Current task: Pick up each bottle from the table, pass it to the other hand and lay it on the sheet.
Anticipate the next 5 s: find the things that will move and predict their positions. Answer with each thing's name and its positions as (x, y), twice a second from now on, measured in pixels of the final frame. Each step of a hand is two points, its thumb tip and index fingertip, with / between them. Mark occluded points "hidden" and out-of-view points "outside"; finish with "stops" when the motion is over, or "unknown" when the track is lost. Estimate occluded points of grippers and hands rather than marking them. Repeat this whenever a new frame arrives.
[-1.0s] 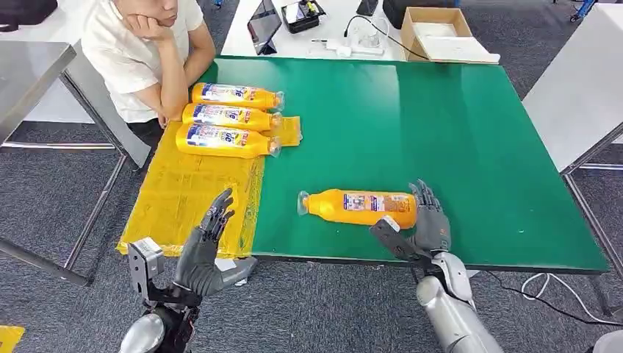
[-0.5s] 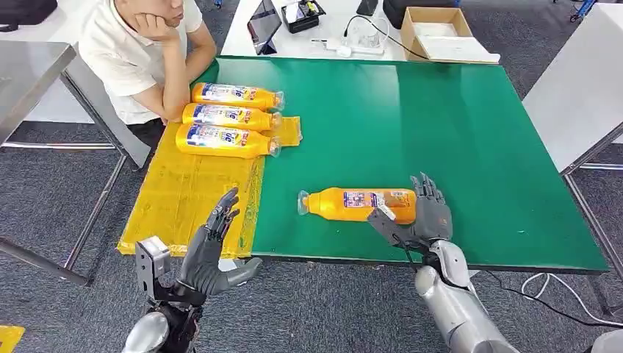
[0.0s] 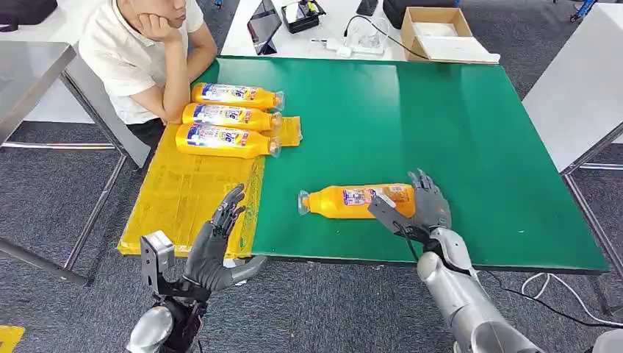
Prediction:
orange bottle with clear cap: (359, 202) (359, 203) (358, 200) (355, 197) (346, 199) (334, 203) (306, 211) (278, 220) (262, 222) (254, 221) (244, 215)
left robot hand: (266, 257)/(242, 185) (267, 256)/(246, 185) (273, 255)/(254, 183) (274, 252)/(256, 181) (272, 247)/(252, 182) (271, 243)/(249, 184) (275, 246)/(250, 190) (280, 249)/(251, 196) (278, 245)/(249, 197) (273, 237)/(246, 197) (264, 228)/(240, 192)
right robot hand: (385, 220)/(410, 174) (377, 219)/(397, 175) (368, 216)/(383, 172) (365, 215)/(379, 181) (362, 221)/(370, 188) (354, 229)/(357, 195) (327, 241)/(329, 202) (300, 253)/(301, 210) (286, 264)/(288, 212) (280, 272)/(284, 211) (277, 275)/(285, 205)

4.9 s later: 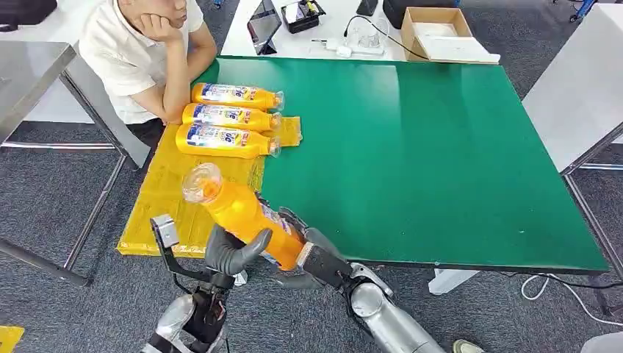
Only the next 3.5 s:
orange bottle with clear cap: (248, 219) (227, 200) (205, 180) (219, 191) (230, 199) stops
left robot hand: (269, 231)/(243, 196) (246, 214)/(226, 177) (224, 196)/(208, 159) (233, 210)/(229, 168) (242, 219)/(243, 174) (248, 214)/(234, 170) (234, 213)/(207, 170) (223, 242)/(184, 189)
right robot hand: (275, 279)/(280, 210) (282, 258)/(301, 187) (288, 237)/(322, 164) (286, 238)/(319, 167) (284, 239)/(317, 169) (284, 240)/(317, 173) (324, 239)/(359, 177) (344, 239)/(382, 188)
human hand on the left: (161, 18)/(142, 16) (161, 18)/(143, 15) (162, 18)/(144, 15) (162, 18)/(144, 15) (162, 18)/(144, 15) (162, 18)/(144, 15) (162, 16)/(145, 13) (180, 14)/(179, 10)
human hand on the right: outside outside (585, 194)/(563, 176) (598, 188)/(583, 167) (608, 182)/(599, 160) outside outside outside

